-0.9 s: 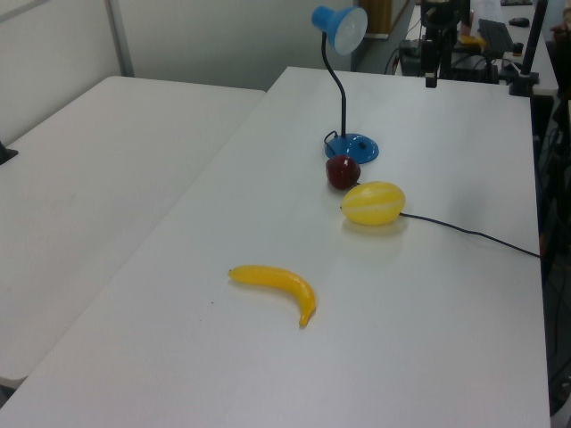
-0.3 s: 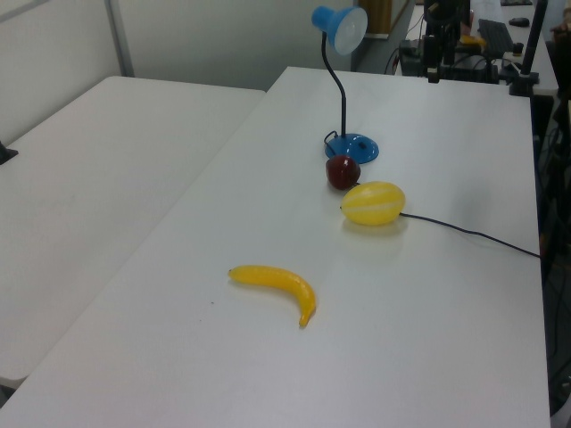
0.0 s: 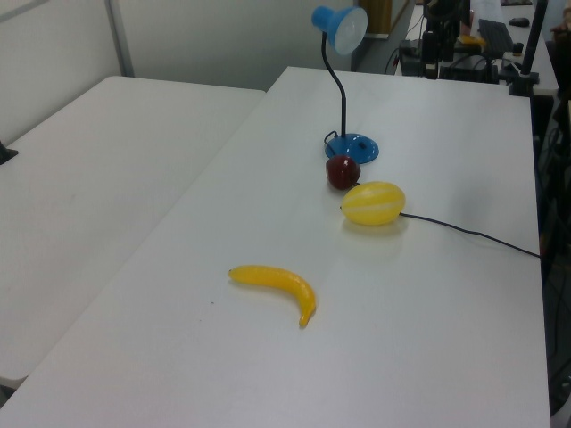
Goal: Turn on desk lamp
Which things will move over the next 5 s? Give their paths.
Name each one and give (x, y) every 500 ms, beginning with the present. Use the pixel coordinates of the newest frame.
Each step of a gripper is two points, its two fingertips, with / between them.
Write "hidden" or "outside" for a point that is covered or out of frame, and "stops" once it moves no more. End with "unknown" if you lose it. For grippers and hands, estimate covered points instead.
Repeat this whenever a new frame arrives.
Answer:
gripper: (447, 62)/(432, 78) (424, 73)/(416, 79) (377, 82)/(377, 82) (377, 99)/(377, 99) (371, 118)/(371, 119) (366, 132)/(366, 132) (364, 139)/(364, 139) (361, 140)/(361, 140) (361, 140)/(361, 140) (361, 140)/(360, 140) (360, 132)/(359, 132)

